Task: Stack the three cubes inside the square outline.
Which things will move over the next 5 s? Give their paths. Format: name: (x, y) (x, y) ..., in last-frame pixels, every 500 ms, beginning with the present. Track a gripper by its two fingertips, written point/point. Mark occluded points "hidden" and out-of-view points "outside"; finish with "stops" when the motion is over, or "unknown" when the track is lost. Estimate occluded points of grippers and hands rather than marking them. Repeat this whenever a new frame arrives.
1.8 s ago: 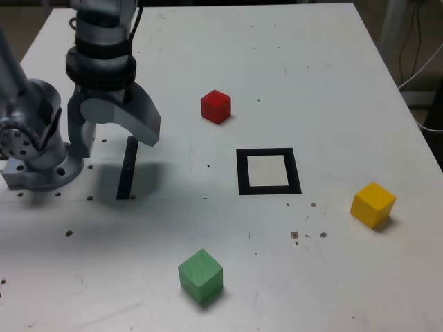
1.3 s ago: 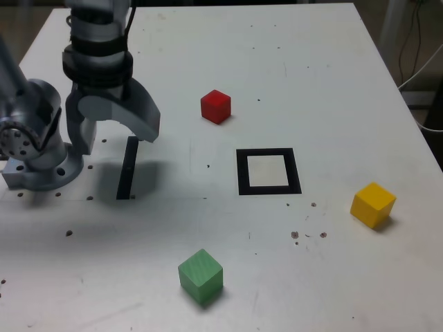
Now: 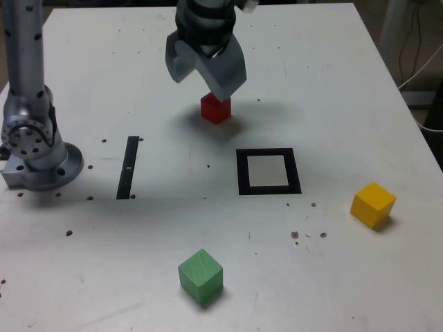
red cube: (216, 107) (216, 107) (216, 107) (213, 106) (210, 105) (215, 106) (225, 110) (234, 113) (243, 117) (249, 130) (258, 148)
gripper: (229, 108)/(188, 76) (231, 115)/(195, 87) (228, 127)/(195, 101) (222, 123)/(196, 104) (215, 115)/(199, 104) (212, 112)/(200, 104) (227, 98)/(213, 91) (243, 116)/(229, 112) (244, 123)/(230, 121) (249, 135)/(235, 133) (261, 156)/(247, 154)

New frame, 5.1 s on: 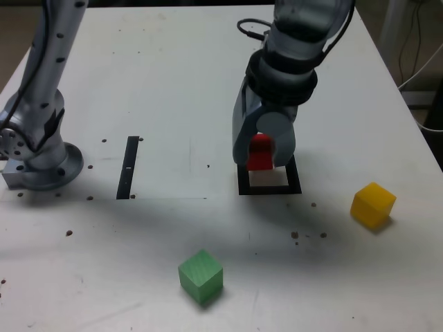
red cube: (260, 152) (264, 157) (268, 161) stops
yellow cube: (373, 205) (373, 205) (373, 205) (373, 205) (373, 205) (373, 205) (373, 205) (373, 205) (373, 205) (373, 205) (361, 201)
gripper: (262, 158)/(248, 155) (266, 161)/(251, 159) (293, 171)/(256, 164) (305, 166)/(248, 154) (300, 131)/(239, 120) (366, 124)/(297, 98) (412, 195)/(346, 154) (391, 218)/(339, 172) (385, 228)/(341, 187) (370, 210)/(347, 191) (371, 214)/(348, 195)

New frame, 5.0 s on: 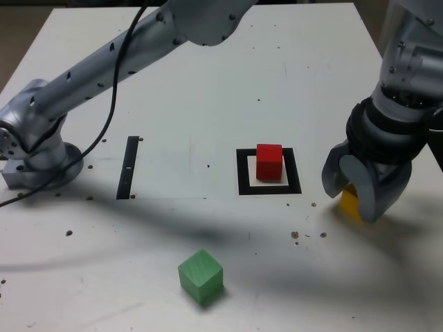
yellow cube: (361, 201) (359, 198) (311, 148) (279, 122) (270, 130) (263, 138) (268, 142) stops
gripper: (371, 214)/(348, 195) (364, 207)/(349, 194) (327, 142)/(310, 132) (279, 131)/(262, 125) (271, 137)/(254, 131) (272, 145)/(254, 139) (276, 148)/(258, 143) (287, 151)/(260, 144) (316, 157)/(255, 139) (309, 132)/(242, 120) (251, 187)/(179, 178)

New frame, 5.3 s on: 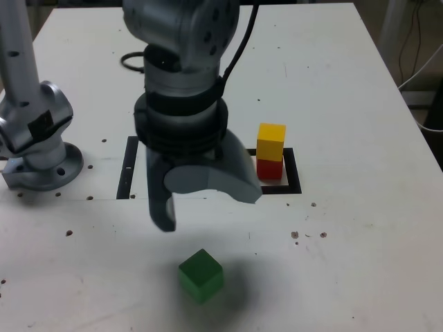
green cube: (201, 276) (201, 276) (201, 277) (201, 277) (201, 275) (205, 273) (210, 281) (211, 286) (211, 286) (212, 286) (216, 285)
gripper: (250, 206)/(173, 211) (228, 243)/(151, 249) (232, 273)/(157, 280) (225, 289)/(171, 295) (226, 285)/(185, 290) (203, 280)/(187, 283) (218, 208)/(201, 208) (263, 172)/(188, 163) (247, 226)/(164, 220) (254, 291)/(169, 291) (264, 259)/(196, 269)

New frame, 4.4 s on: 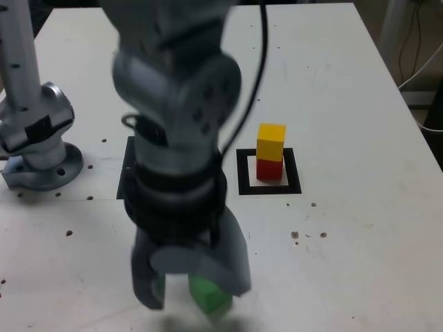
green cube: (211, 286) (215, 285) (219, 285) (220, 285) (220, 285) (219, 268) (215, 180) (226, 116) (246, 116) (266, 116) (271, 118)
gripper: (251, 286)/(165, 284) (263, 260)/(192, 269) (258, 272)/(191, 279) (253, 288)/(194, 292) (224, 296)/(192, 298) (219, 293)/(206, 294) (212, 181)/(199, 181) (229, 124)/(216, 123) (252, 122)/(240, 122) (268, 130)/(256, 129) (271, 127)/(260, 126)

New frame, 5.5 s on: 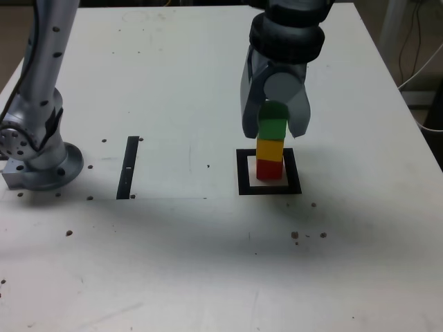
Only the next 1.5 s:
gripper: (288, 135)/(259, 131) (316, 137)/(253, 129) (305, 115)/(238, 110) (231, 87)/(162, 81)

